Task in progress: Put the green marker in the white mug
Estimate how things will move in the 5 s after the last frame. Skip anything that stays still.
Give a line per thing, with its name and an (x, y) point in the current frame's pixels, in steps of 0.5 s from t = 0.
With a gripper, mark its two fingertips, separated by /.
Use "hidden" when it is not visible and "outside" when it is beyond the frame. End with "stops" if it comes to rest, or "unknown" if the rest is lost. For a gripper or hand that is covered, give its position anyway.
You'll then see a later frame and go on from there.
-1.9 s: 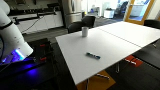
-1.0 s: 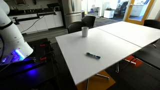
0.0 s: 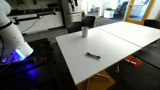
gripper: (74, 8)/(77, 6) (73, 16)/(78, 14) (76, 24)/(83, 22) (84, 33)/(90, 29) (87, 40)/(93, 36) (89, 45)/(93, 41) (89, 50)/(93, 45) (89, 54)/(93, 49) (90, 55)/(94, 50) (90, 56)/(94, 51) (91, 57)/(94, 53)

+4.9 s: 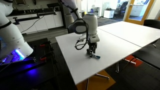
green marker: (93, 56) (94, 55) (97, 51) (100, 34) (96, 19) (90, 9) (85, 8) (86, 7) (88, 8) (89, 9) (88, 10)
gripper: (91, 57)/(94, 53) (93, 56)/(94, 55) (96, 53)/(97, 52) (101, 35)/(101, 33) (98, 19)/(98, 18) (90, 10)/(90, 10) (85, 8)/(84, 8) (86, 9)/(85, 8) (89, 9)/(88, 8) (90, 10)/(89, 10) (90, 12)/(88, 12)

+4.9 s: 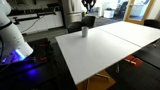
green marker: (88, 10) (88, 11) (88, 12) (87, 12) (85, 13) (82, 14) (82, 17) (82, 19) (83, 22) (84, 24) (84, 28)
gripper: (90, 12)/(88, 12) (89, 11)/(87, 11) (89, 11)/(87, 11) (88, 14)/(87, 14) (85, 13)/(84, 13) (82, 15)/(81, 15) (82, 17)/(81, 17) (82, 19)/(81, 19) (83, 22)/(82, 22) (84, 23)/(83, 23) (85, 24)/(83, 24)

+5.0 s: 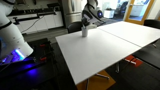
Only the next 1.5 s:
green marker: (84, 28) (85, 30) stops
gripper: (85, 24)/(83, 24) (88, 23)/(82, 24) (89, 17)/(83, 17) (89, 12)/(82, 11)

